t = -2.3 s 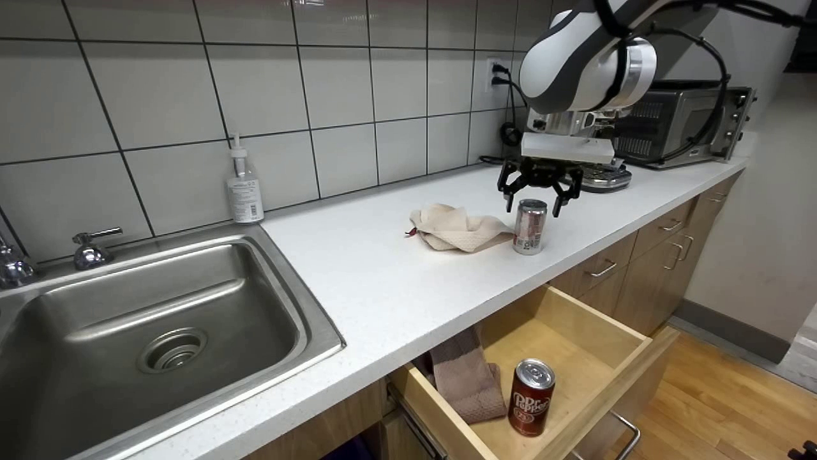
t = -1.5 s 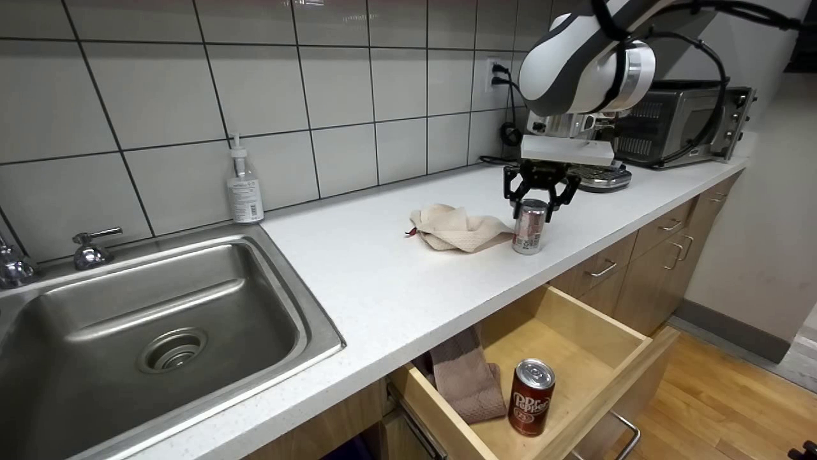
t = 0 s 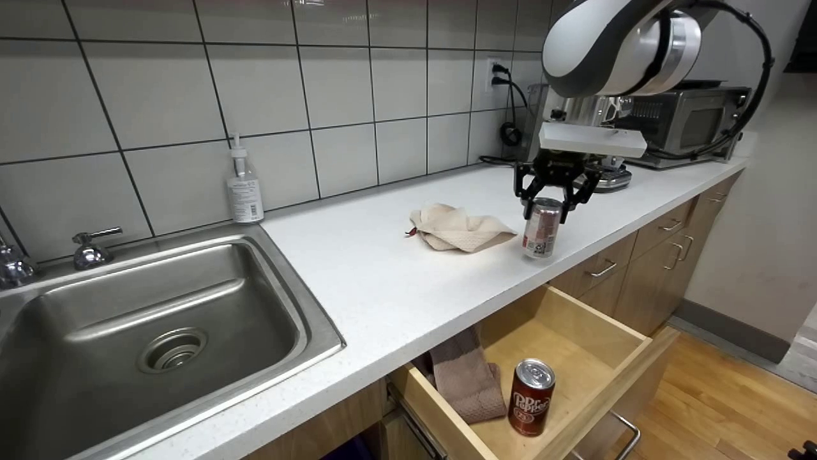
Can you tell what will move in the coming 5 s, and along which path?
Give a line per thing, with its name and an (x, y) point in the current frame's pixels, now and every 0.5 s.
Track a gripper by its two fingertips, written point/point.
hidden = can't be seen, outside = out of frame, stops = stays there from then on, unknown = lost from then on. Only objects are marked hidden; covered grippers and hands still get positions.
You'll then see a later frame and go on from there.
silver soda can: (541, 229) (550, 245) (556, 260) (561, 274) (565, 290) (569, 303) (571, 315) (571, 326) (574, 339) stops
gripper: (560, 221)/(529, 219) (569, 240)/(537, 238) (574, 252)/(541, 249) (580, 265)/(546, 263) (583, 281)/(548, 280) (587, 294)/(552, 293) (590, 306)/(555, 306) (588, 317)/(553, 317) (590, 331)/(556, 330) stops

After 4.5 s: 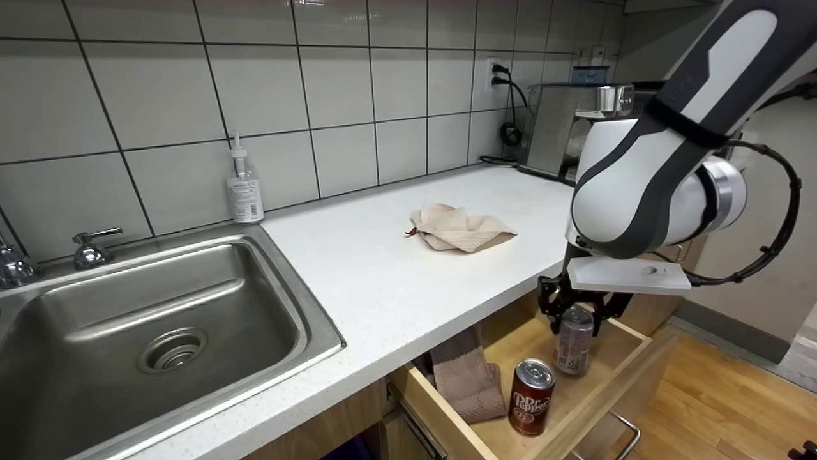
gripper: (590, 332)/(556, 332) (591, 335)/(558, 334) (592, 337)/(558, 337) (592, 338)/(558, 337) (599, 334)/(550, 332) (597, 332)/(547, 331) (589, 327)/(539, 327) (594, 325)/(543, 327) (608, 320)/(557, 326) (623, 324)/(573, 335) (635, 337)/(587, 353)

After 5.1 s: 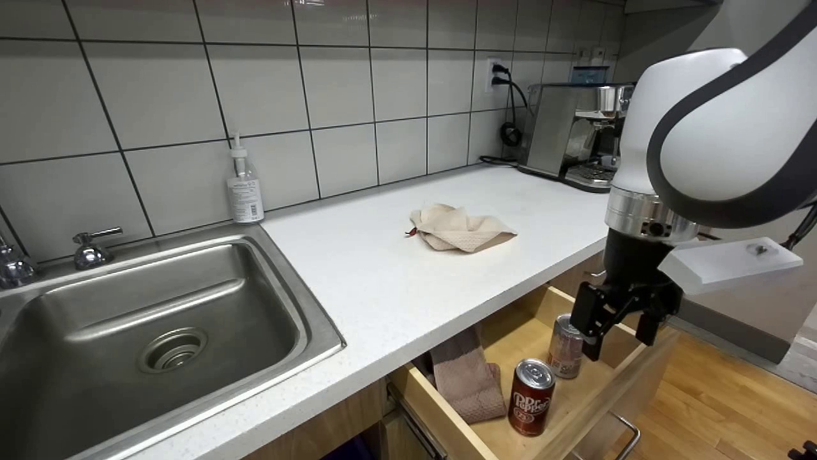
gripper: (639, 340)/(592, 357) (655, 351)/(609, 368) (656, 352)/(609, 369) (673, 362)/(629, 385) (680, 369)/(639, 395) (684, 380)/(645, 410) (684, 394)/(647, 426) (681, 404)/(648, 439) (665, 395)/(636, 432) (651, 383)/(619, 417) (639, 376)/(607, 409)

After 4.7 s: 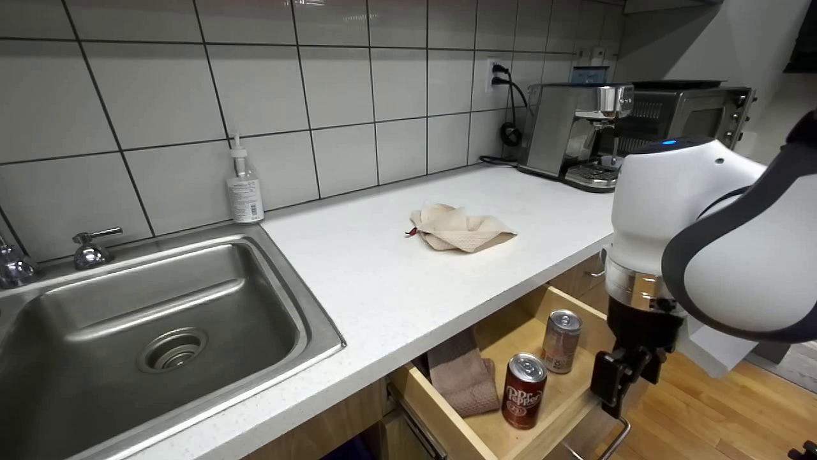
silver soda can: (560, 341) (554, 338) (547, 332) (537, 326) (529, 321) (523, 317) (517, 313) (511, 309) hidden hidden hidden
wooden drawer: (529, 376) (523, 371) (514, 366) (505, 360) (496, 354) (488, 349) (481, 344) (473, 338) (465, 333) stops
red Dr Pepper can: (523, 391) (516, 385) (508, 379) (499, 370) (489, 362) (482, 356) (474, 349) (467, 343) (462, 337) stops
brown towel: (458, 371) (454, 366) (447, 360) (439, 353) (431, 346) (425, 341) (418, 336) hidden hidden hidden hidden
gripper: (644, 379)/(613, 413) (635, 374)/(602, 405) (629, 364)/(594, 392) (618, 355)/(581, 379) (607, 349)/(570, 372) (595, 343)/(559, 365) (585, 339)/(550, 360) (574, 332)/(539, 352) (562, 325)/(527, 344) stops

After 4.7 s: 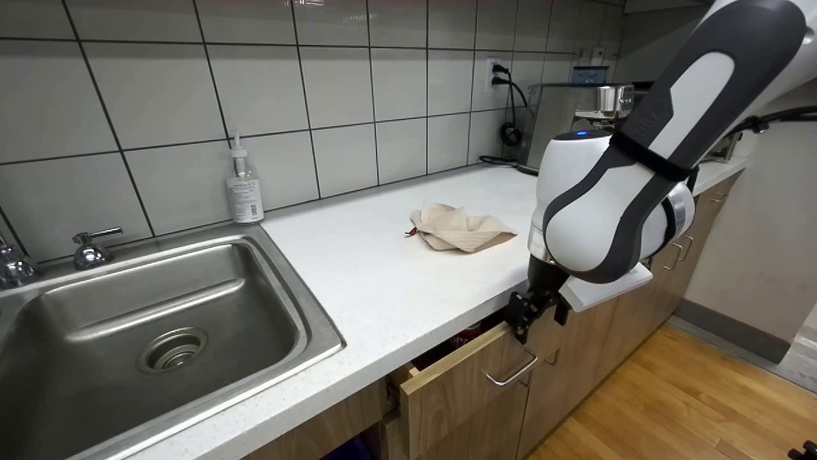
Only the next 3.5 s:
gripper: (557, 322)/(522, 341) (556, 322)/(522, 340) (556, 323)/(521, 341) (567, 331)/(529, 347) (594, 335)/(555, 353) (624, 329)/(585, 348) (644, 304)/(607, 325) (648, 279)/(611, 299)

